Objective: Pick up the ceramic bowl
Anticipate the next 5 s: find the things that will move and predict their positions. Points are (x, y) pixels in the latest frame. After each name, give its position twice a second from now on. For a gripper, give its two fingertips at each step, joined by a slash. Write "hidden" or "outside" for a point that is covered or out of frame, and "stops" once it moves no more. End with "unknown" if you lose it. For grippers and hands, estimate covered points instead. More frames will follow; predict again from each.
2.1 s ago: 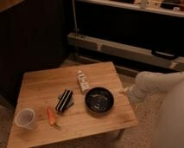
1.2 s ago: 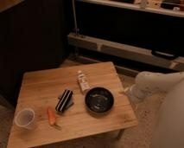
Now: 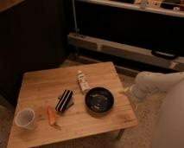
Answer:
robot's right gripper: (121, 93)/(135, 108) (121, 92)/(135, 107) (120, 88)/(134, 103) (119, 87)/(133, 101) (122, 87)/(134, 101) (121, 88)/(132, 101) (116, 87)/(129, 99) (107, 87)/(120, 98) (106, 88)/(119, 98) (106, 89)/(119, 99) (105, 90)/(117, 100)

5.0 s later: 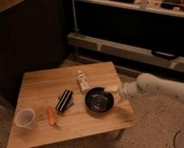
robot's right gripper: (105, 90)/(117, 100) (102, 90)/(114, 100) (100, 91)/(112, 100) (99, 91)/(111, 100) (98, 91)/(110, 100) (98, 91)/(110, 100) (98, 91)/(110, 100) stops

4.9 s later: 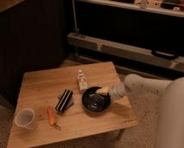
black ceramic bowl: (96, 101) (96, 101) (96, 101) (96, 101) (94, 101) (93, 101) (93, 100) (93, 100) (92, 98) stops
small white-labelled bottle: (82, 82) (82, 82) (82, 82) (82, 82) (81, 82) (80, 82) (80, 81) stops
robot's right gripper: (97, 92)/(109, 101) (98, 92)/(110, 101) (98, 92)/(110, 101) (98, 92)/(110, 102) (100, 95)/(107, 100) (99, 96)/(106, 102) (99, 96)/(106, 102) (100, 97)/(106, 101) (103, 99)/(104, 100) stops

